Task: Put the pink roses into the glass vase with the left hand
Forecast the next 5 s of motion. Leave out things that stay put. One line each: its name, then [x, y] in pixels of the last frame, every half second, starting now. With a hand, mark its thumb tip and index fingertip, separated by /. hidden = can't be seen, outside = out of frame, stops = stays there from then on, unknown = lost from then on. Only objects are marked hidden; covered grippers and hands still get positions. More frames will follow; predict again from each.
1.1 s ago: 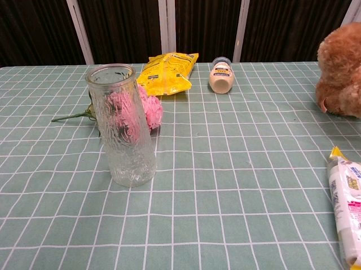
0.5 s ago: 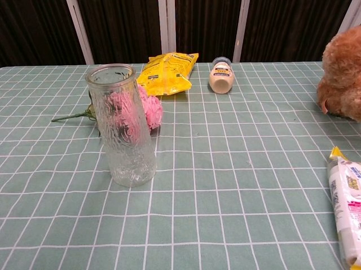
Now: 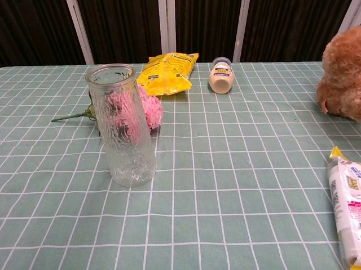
pink rose bouquet: [120, 112] [120, 112] [120, 112] [120, 112] [120, 113] [119, 114] [105, 96] [45, 26] hidden hidden [95, 3]
left robot hand: outside outside [57, 124]/[80, 75] [95, 131]/[115, 88] [113, 130]/[129, 96] [116, 129]/[127, 104] [103, 110]/[112, 88] [61, 60]/[68, 36] outside outside outside

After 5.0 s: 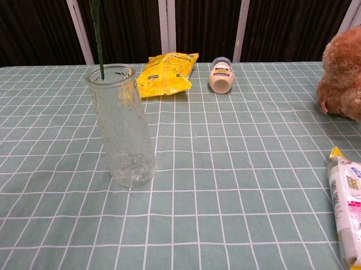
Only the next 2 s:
pink rose bouquet: [95, 3] [108, 17] [109, 35] [85, 43] [73, 45]
left robot hand: outside outside [120, 18]/[109, 8] [101, 57]/[95, 32] outside

